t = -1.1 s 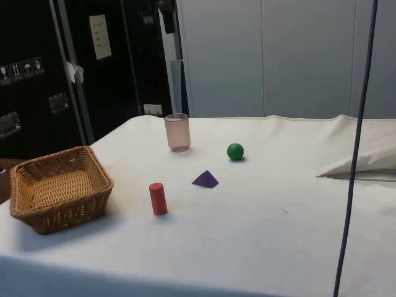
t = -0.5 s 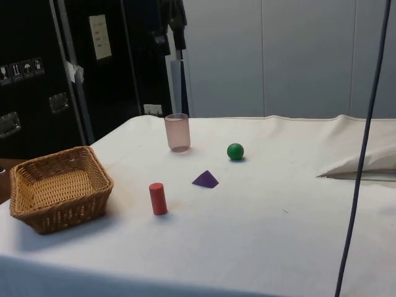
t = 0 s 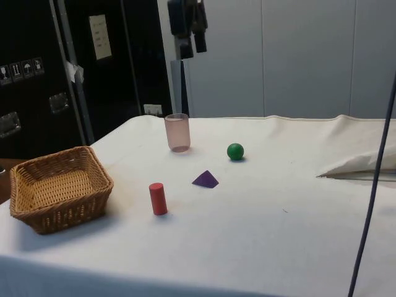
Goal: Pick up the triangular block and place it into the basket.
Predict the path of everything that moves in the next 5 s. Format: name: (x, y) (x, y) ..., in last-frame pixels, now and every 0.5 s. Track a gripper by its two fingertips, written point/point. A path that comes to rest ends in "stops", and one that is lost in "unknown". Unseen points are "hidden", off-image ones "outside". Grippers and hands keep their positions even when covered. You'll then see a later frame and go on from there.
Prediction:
purple triangular block: (206, 180) (206, 180) (206, 180) (206, 180) (206, 180) (206, 180) (206, 180) (206, 180) (206, 180) (206, 180) (192, 165)
black robot gripper: (187, 58)/(202, 51) (196, 73)/(208, 66) (198, 90)/(210, 81) (197, 107)/(210, 97) (196, 127)/(210, 114) (195, 147)/(209, 132) (195, 164)/(210, 148) (194, 178)/(212, 160) (196, 180)/(208, 167) (198, 183)/(205, 174) (184, 169)/(190, 161)

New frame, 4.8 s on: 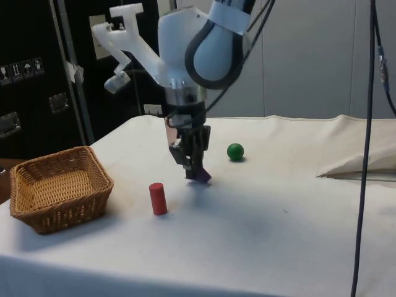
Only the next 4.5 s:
purple triangular block: (199, 175) (180, 151) (155, 139) (128, 133) (105, 137) (84, 147) (69, 168) (55, 182) (53, 197) (53, 197)
black robot gripper: (191, 178)/(197, 171) (173, 155)/(179, 147) (148, 142)/(155, 135) (121, 136)/(129, 130) (97, 140)/(106, 134) (78, 150)/(87, 143) (60, 171)/(76, 160) (44, 183)/(74, 166) (42, 179)/(74, 163) (40, 157)/(74, 142)

